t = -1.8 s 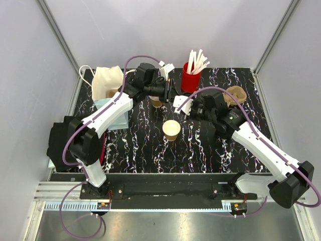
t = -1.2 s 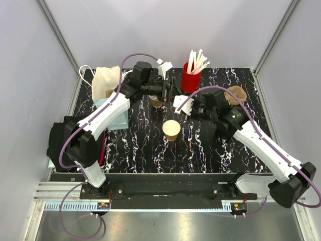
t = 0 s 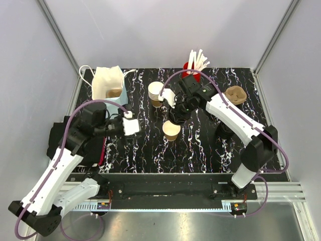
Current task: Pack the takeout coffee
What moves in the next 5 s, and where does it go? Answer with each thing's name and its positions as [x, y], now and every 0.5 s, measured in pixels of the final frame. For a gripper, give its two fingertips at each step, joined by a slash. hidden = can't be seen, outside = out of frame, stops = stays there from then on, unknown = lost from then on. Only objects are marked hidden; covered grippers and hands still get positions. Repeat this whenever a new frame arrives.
black plastic lid: [177, 118] [173, 122] [172, 125] stops
robot's left gripper: [138, 113]/[141, 134] [133, 116]/[137, 137] [134, 117]/[138, 138] [135, 117]/[139, 139] [136, 118]/[139, 139] [136, 118]/[139, 139] [138, 117]/[140, 138] [149, 111]/[154, 128] [160, 114]/[168, 122] [163, 118]/[170, 122] [163, 121]/[171, 125]
robot's right gripper: [176, 121]/[176, 121] [172, 128]/[172, 128] [170, 131]/[170, 131] [170, 131]/[170, 131] [170, 132]/[170, 132] [170, 132]/[171, 131] [171, 130]/[172, 125] [186, 119]/[194, 102] [195, 121]/[206, 109] [193, 122]/[204, 111] [191, 124]/[201, 114]

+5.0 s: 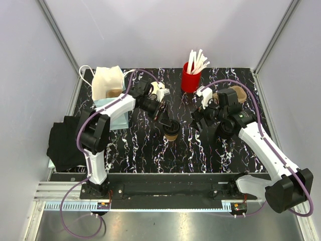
robot's left gripper: [163, 121]/[171, 125] [166, 126]/[171, 128] [169, 127]/[172, 128] [171, 124]/[174, 124] [171, 123]/[174, 124] [172, 125]/[176, 126] [172, 125]/[176, 127] [172, 126]/[177, 128] [173, 128]/[177, 129] stops
robot's right gripper: [191, 124]/[201, 114] [187, 129]/[196, 121] [184, 128]/[191, 123] [184, 125]/[187, 124] [181, 124]/[184, 123] [182, 125]/[185, 125] [182, 126]/[185, 126] [182, 126]/[185, 126] [183, 125]/[186, 125] [186, 126]/[188, 126] [186, 128]/[187, 128]

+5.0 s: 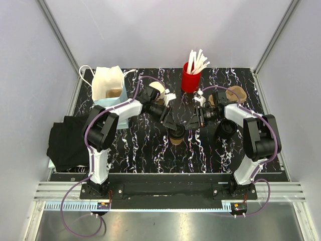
brown paper cup: [176, 134] [176, 134] [176, 134] [175, 134] [174, 134] [175, 134] [175, 132] [174, 132] [174, 131] [173, 129] [172, 127]
black plastic lid: [177, 131] [177, 131] [177, 131] [175, 132] [175, 131] [175, 130] [175, 128] [174, 128] [174, 127] [173, 126] [172, 124]
robot's left gripper: [174, 128]/[177, 129] [174, 128]/[177, 129] [174, 128]/[177, 129] [173, 128]/[175, 129] [172, 128]/[175, 129] [173, 127]/[176, 128] [173, 123]/[176, 124] [171, 123]/[175, 125] [170, 122]/[175, 124] [170, 120]/[174, 123] [169, 119]/[174, 122]
robot's right gripper: [186, 128]/[187, 128] [185, 129]/[186, 129] [185, 130]/[185, 130] [183, 131]/[183, 131] [183, 130]/[186, 129] [181, 134]/[185, 132] [181, 134]/[185, 133] [180, 135]/[185, 133] [179, 136]/[184, 133] [179, 134]/[185, 130] [181, 130]/[188, 126]

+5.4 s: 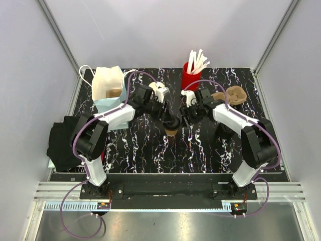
robot's right gripper: [182, 125]/[189, 122] [178, 125]/[184, 123] [176, 128]/[180, 127] [175, 127]/[182, 125] [175, 123]/[182, 121] [175, 118]/[182, 116] [174, 113]/[181, 111] [182, 108]/[187, 107] [180, 116]/[183, 116] stops

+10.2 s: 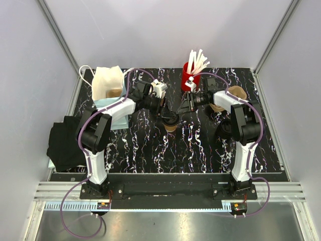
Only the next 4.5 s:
robot's left gripper: [165, 115]/[172, 117] [166, 115]/[172, 117] [166, 115]/[172, 118] [166, 115]/[173, 118] [166, 115]/[172, 118] [166, 116]/[172, 118] [165, 116]/[172, 119] [163, 113]/[172, 118] [157, 109]/[166, 117] [151, 122]/[159, 130]
robot's right gripper: [177, 113]/[178, 113] [177, 113]/[178, 113] [178, 113]/[179, 114] [178, 114]/[179, 115] [177, 115]/[178, 115] [176, 115]/[177, 115] [172, 115]/[174, 114] [176, 110]/[180, 110] [180, 113]/[185, 111] [179, 110]/[184, 109]

